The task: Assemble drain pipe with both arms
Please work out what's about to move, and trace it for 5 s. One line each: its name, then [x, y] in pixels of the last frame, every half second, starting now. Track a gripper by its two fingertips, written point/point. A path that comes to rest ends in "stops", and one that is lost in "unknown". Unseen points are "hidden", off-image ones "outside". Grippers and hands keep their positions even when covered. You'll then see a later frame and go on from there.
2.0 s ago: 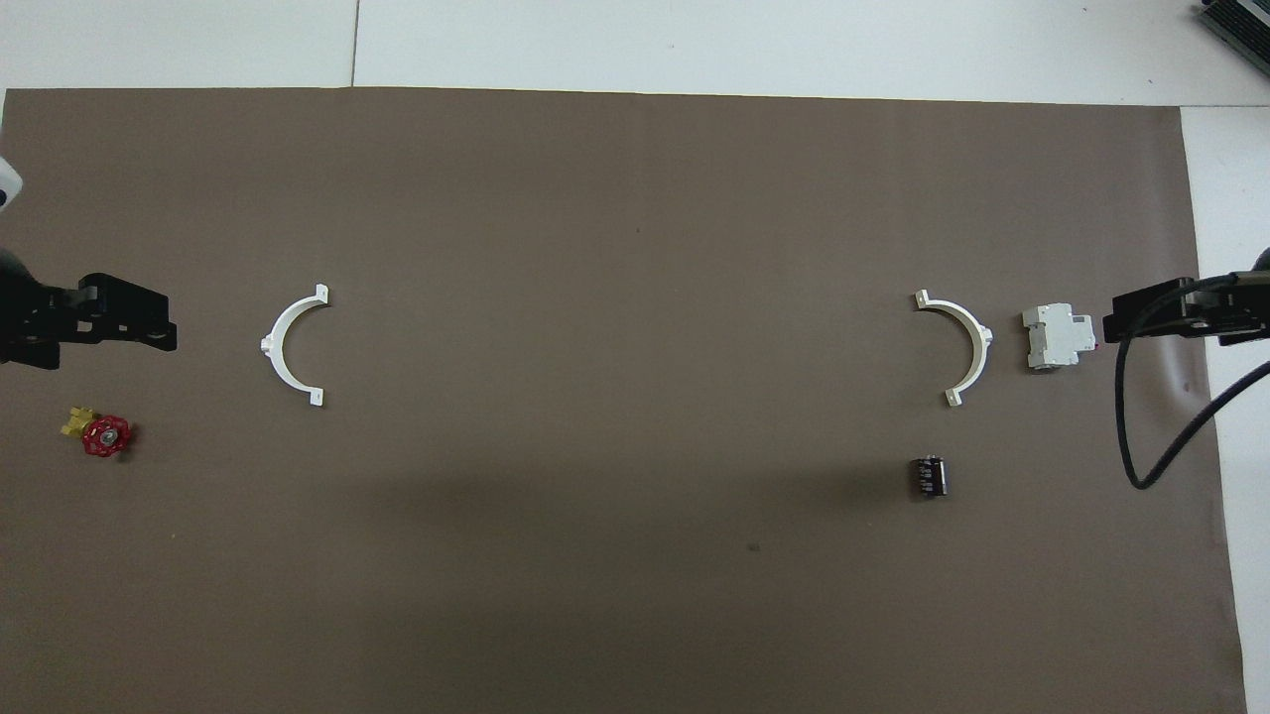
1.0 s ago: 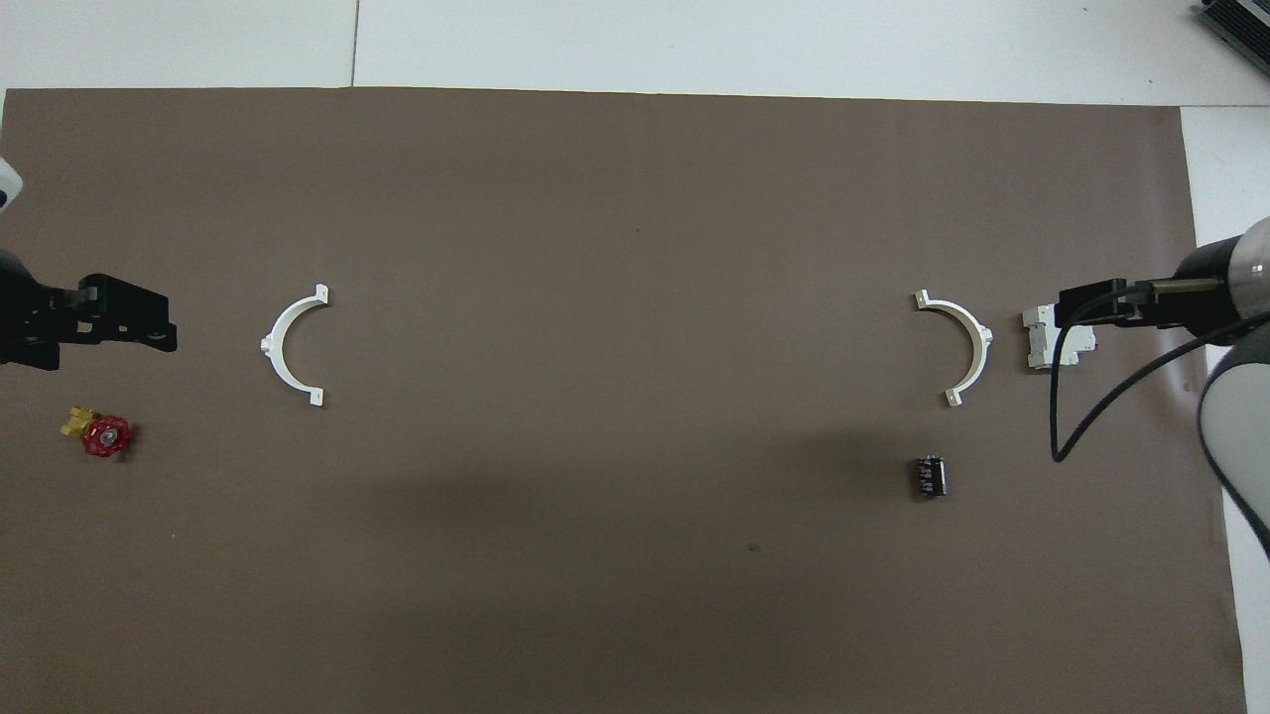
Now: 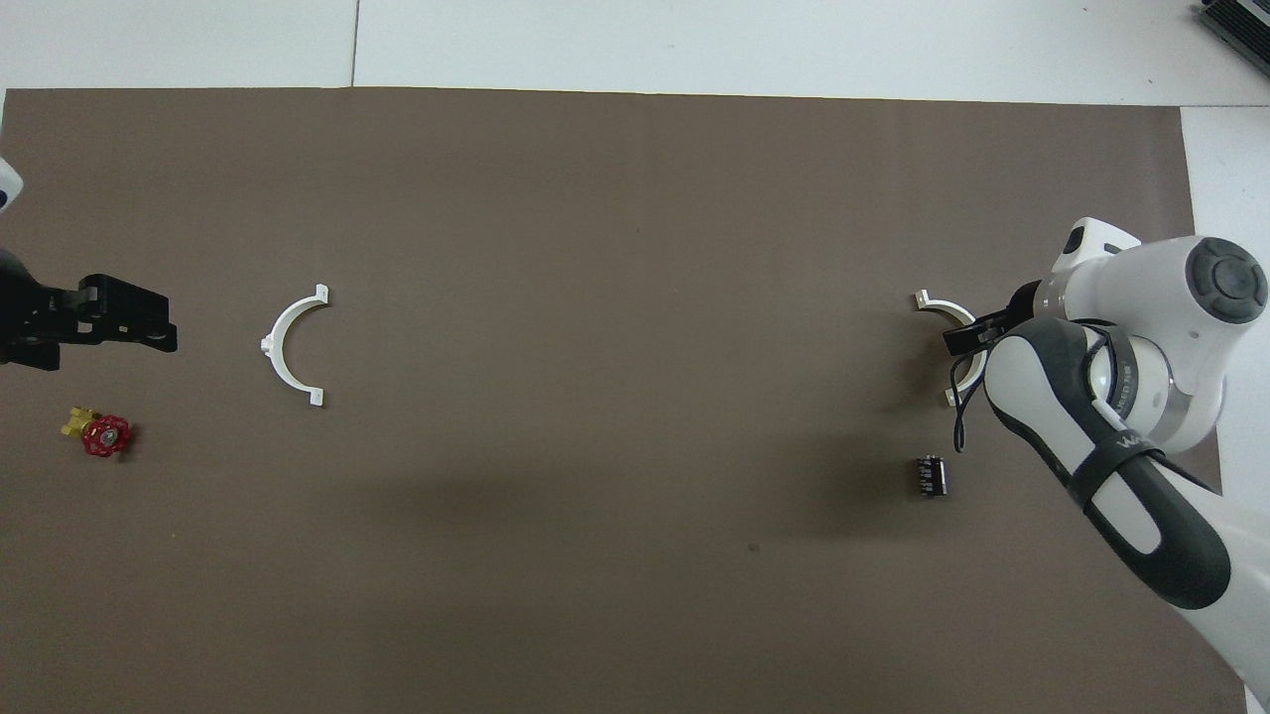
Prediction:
white half-ring pipe clamp: [955, 347] [950, 346] [919, 314] [785, 321] [695, 337] [662, 348] stops
robot's left gripper: [158, 335]/[46, 354] [158, 335]/[46, 354] [158, 336]/[46, 354] [158, 336]/[46, 354] [158, 336]/[46, 355] [158, 336]/[46, 355] [158, 336]/[46, 355] [158, 336]/[46, 355] [157, 354]/[48, 374] [200, 334]/[107, 356] [274, 336]/[197, 358]
robot's right gripper: [1011, 310]/[952, 336] [979, 325]/[961, 333] [961, 298]/[947, 303] [812, 304]/[797, 306] [718, 329]/[704, 332] [689, 338]/[675, 341] [695, 339]/[662, 346] [830, 288]/[755, 290] [1053, 283]/[963, 279] [1227, 340]/[1129, 336] [1245, 336]/[1142, 337]

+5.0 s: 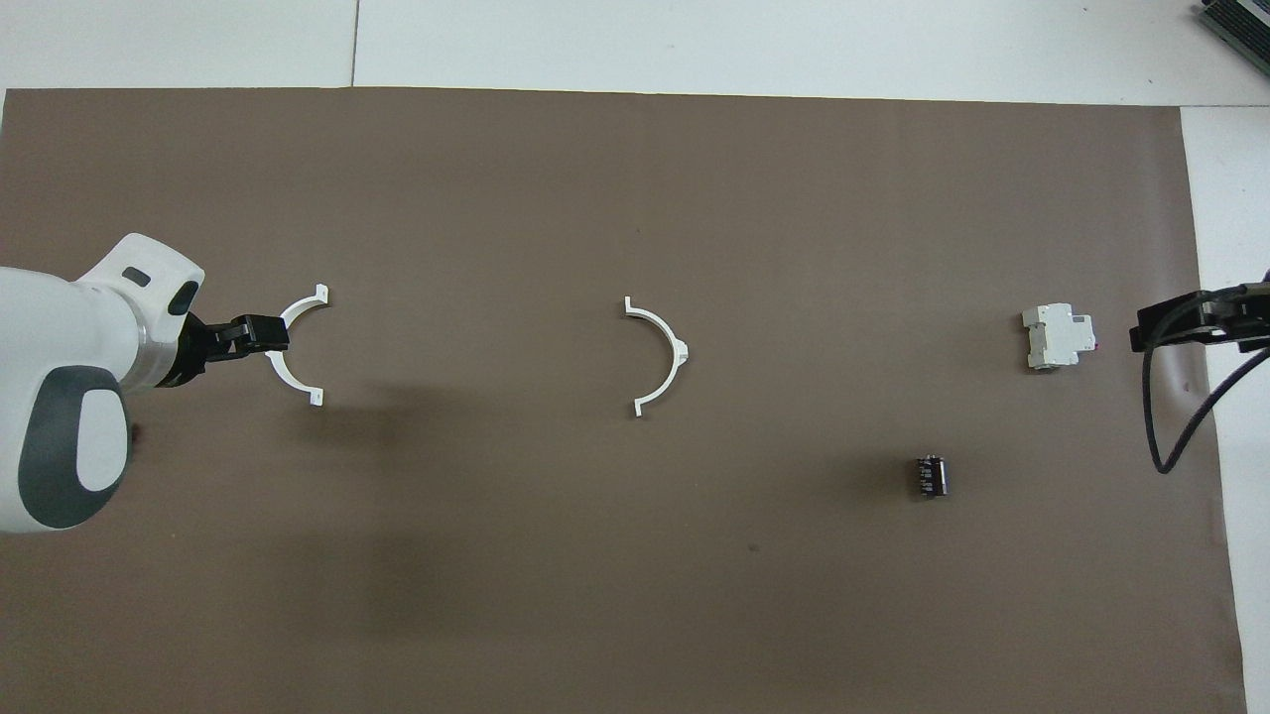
white half-ring pipe clamp: [294, 345] [294, 345] [294, 345] [294, 345] [306, 344] [397, 335] [458, 336] [516, 341] [563, 347] [588, 353] [599, 357]
robot's left gripper: [273, 336]/[196, 358] [295, 362]/[223, 383] [305, 369]/[240, 388] [312, 366]/[251, 384] [298, 371]/[274, 378] [352, 348]/[347, 350] [440, 360]/[436, 364] [534, 364]/[531, 368] [570, 376]/[567, 380] [592, 383]/[589, 387] [602, 390]/[600, 395]

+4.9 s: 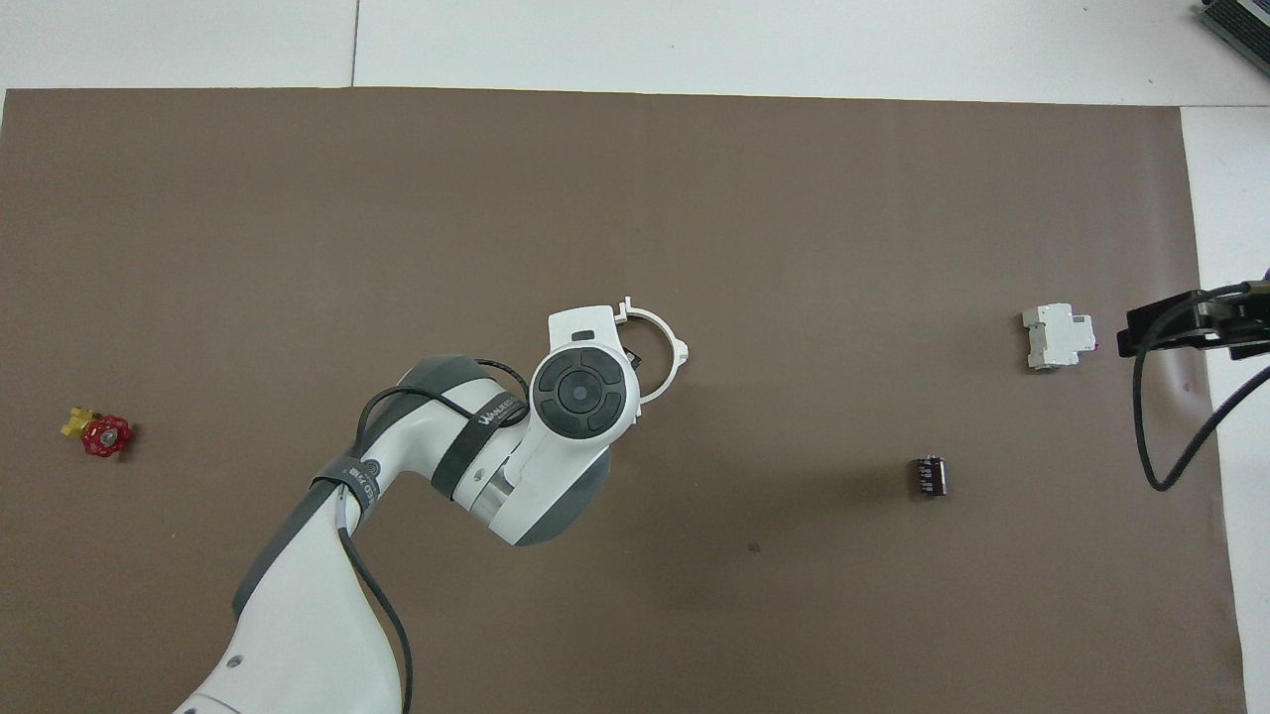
robot's left gripper: [603, 391]/[600, 395] [600, 391]/[597, 395] [596, 382]/[593, 387] [598, 382]/[595, 386] [599, 381]/[596, 386] [599, 381]/[596, 385] [599, 380]/[596, 385] [610, 367]/[593, 390] [621, 353]/[583, 408] [619, 354]/[580, 409] [568, 318]/[527, 380]

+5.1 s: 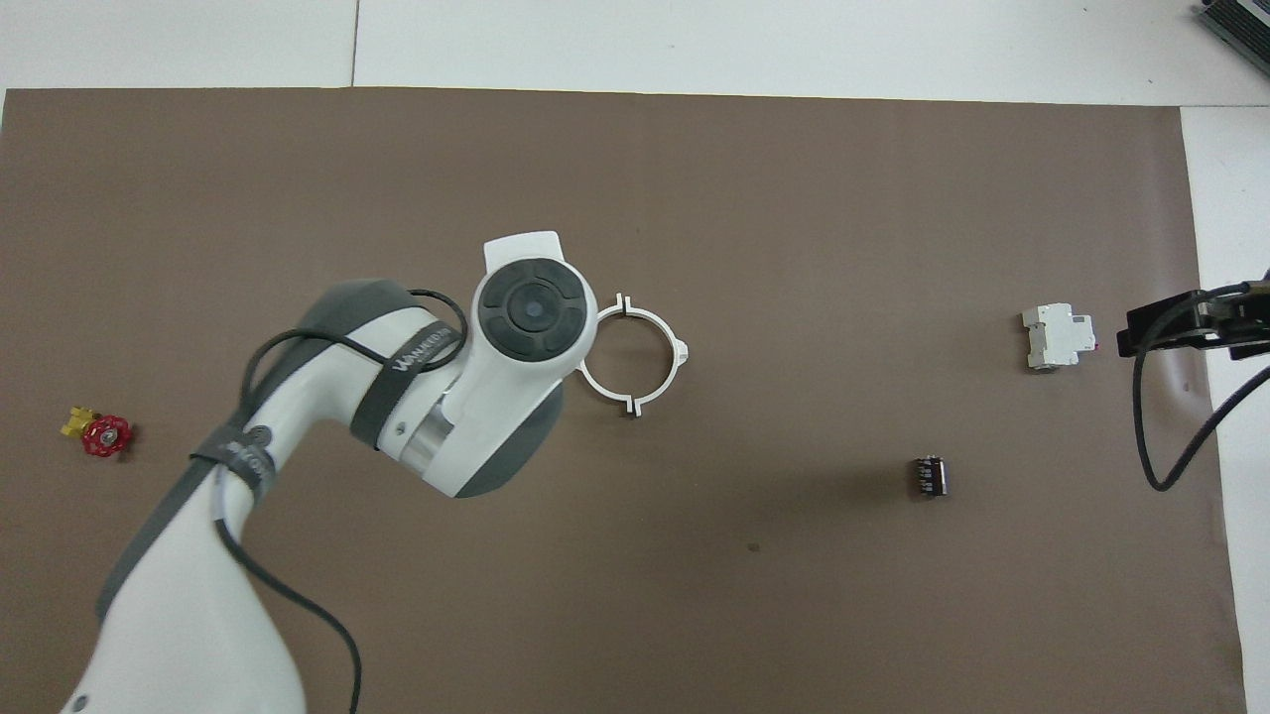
robot's left gripper: [553, 309]/[510, 373] [295, 312]/[203, 362] [61, 376]/outside [133, 354]/[18, 380] [119, 383]/[8, 389] [142, 407]/[35, 412] [140, 374]/[30, 381] [118, 367]/[6, 368] [120, 366]/[9, 366] [118, 362]/[6, 362] [102, 340]/outside

